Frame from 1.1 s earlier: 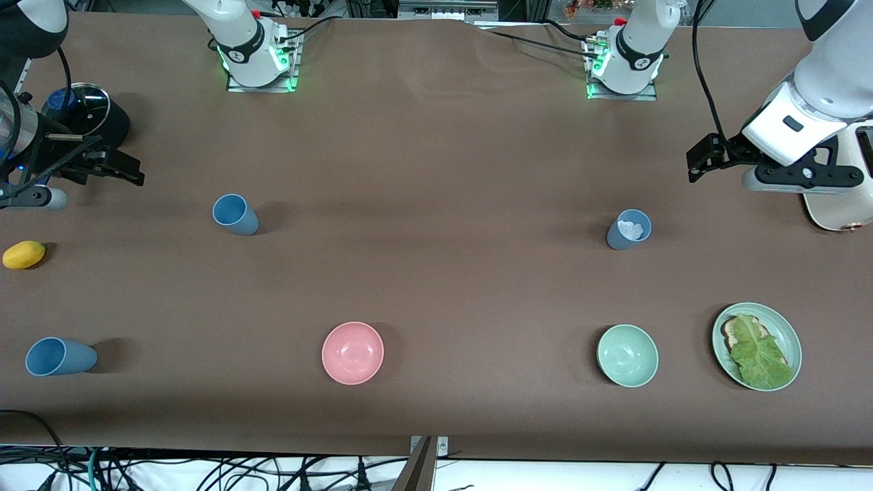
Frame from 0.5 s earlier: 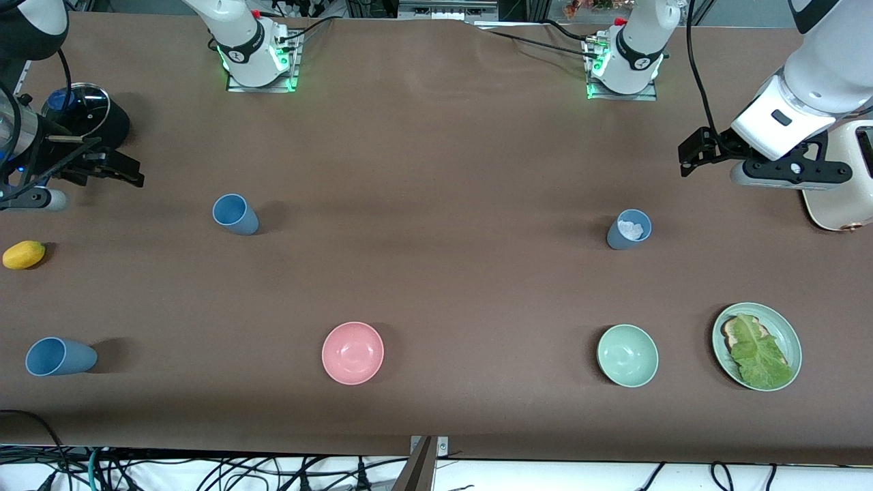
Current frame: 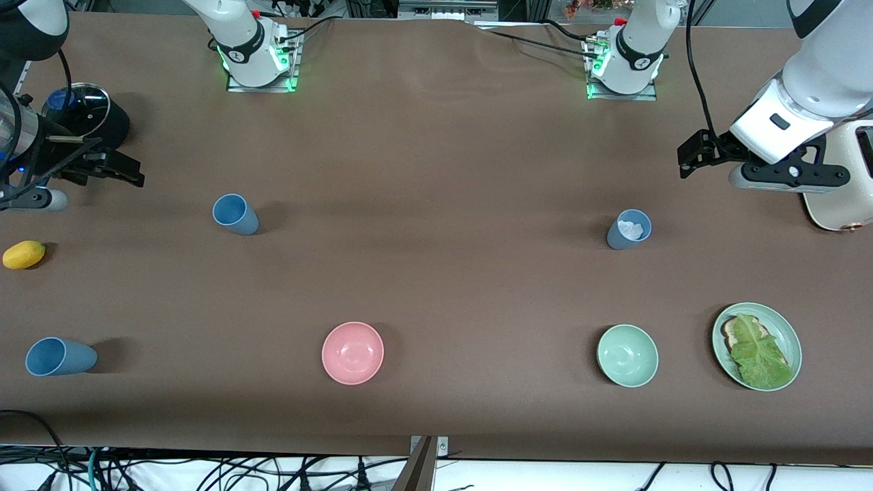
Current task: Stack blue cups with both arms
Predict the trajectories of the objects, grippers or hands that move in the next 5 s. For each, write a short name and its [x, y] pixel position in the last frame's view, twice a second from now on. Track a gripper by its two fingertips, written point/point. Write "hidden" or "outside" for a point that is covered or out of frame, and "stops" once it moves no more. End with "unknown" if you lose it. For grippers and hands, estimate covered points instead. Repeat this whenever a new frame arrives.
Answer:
blue cup: [236, 214] [236, 214] [236, 214] [236, 214] [236, 214] [236, 214] [236, 214] [236, 214] [234, 217] [244, 219] [294, 216]
blue cup with white contents: [629, 229] [629, 229] [629, 229] [629, 229] [629, 229] [629, 229] [629, 229] [627, 229] [585, 226] [516, 224] [477, 228]
robot's left gripper: [684, 173]/[738, 176] [684, 172]/[739, 176] [685, 176]/[738, 179] [684, 177]/[737, 180] [680, 184]/[731, 186] [650, 231]/[691, 233] [632, 219]/[667, 223] [636, 223]/[647, 225] [616, 227]/[618, 227] [513, 211]/[516, 211] [491, 223]/[496, 223]
robot's right gripper: [89, 181]/[141, 182] [89, 181]/[141, 182] [89, 180]/[141, 182] [90, 180]/[141, 181] [107, 183]/[156, 185] [148, 210]/[190, 212] [183, 215]/[220, 216] [192, 212]/[226, 213] [211, 214]/[217, 214] [207, 216]/[209, 216] [268, 213]/[270, 214]

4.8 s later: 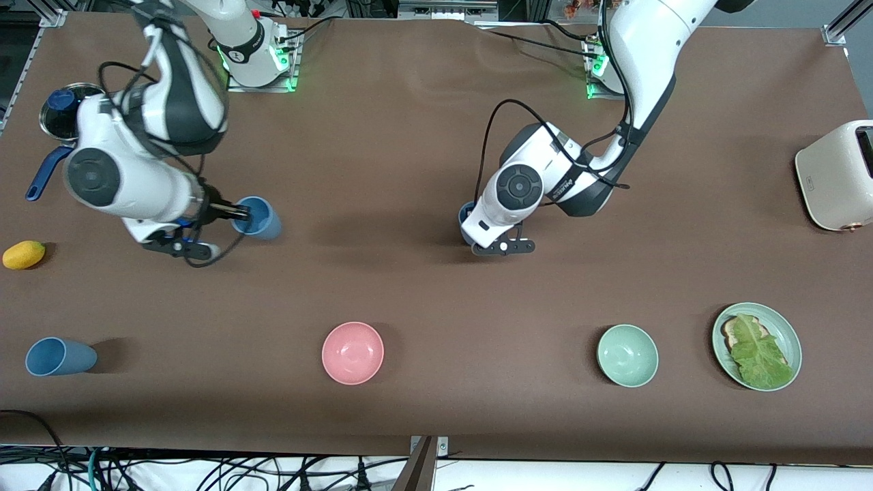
blue cup: [258, 218] [350, 213] [418, 217] [478, 220] [479, 222] stops
robot's left gripper: [490, 218]/[492, 218] [493, 219]/[517, 217] [561, 200]/[607, 203] [627, 180]/[678, 192] [679, 170]/[732, 176] [687, 164]/[737, 169] [690, 160]/[741, 164] stops
robot's right gripper: [236, 214]/[239, 214] [334, 205]/[336, 206] [424, 205]/[425, 207] [465, 206]/[466, 207] [468, 208]/[469, 210] [466, 210]/[468, 211] [453, 205]/[474, 222] [404, 204]/[437, 229] [304, 205]/[343, 225] [220, 213]/[267, 226] [106, 191]/[154, 195]

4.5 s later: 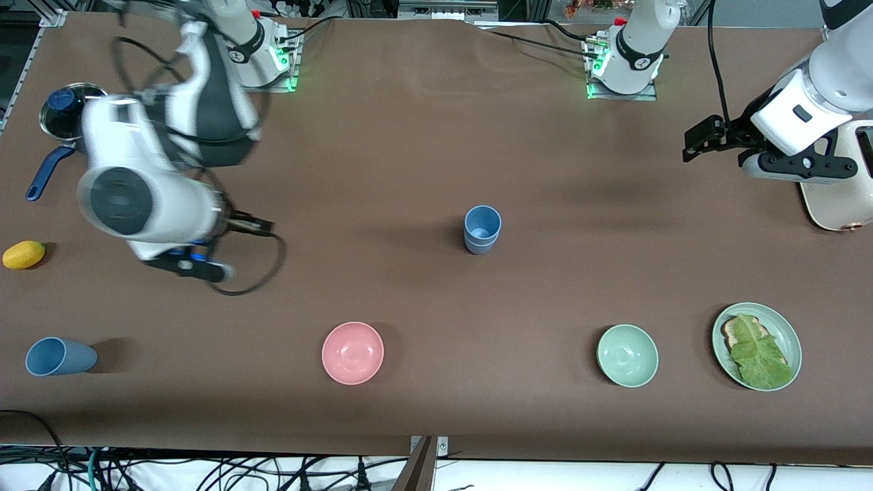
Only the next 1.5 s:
robot's right gripper: [213, 213]/[260, 226] [103, 187]/[152, 191] [82, 150]/[133, 153] [92, 162]/[143, 165]

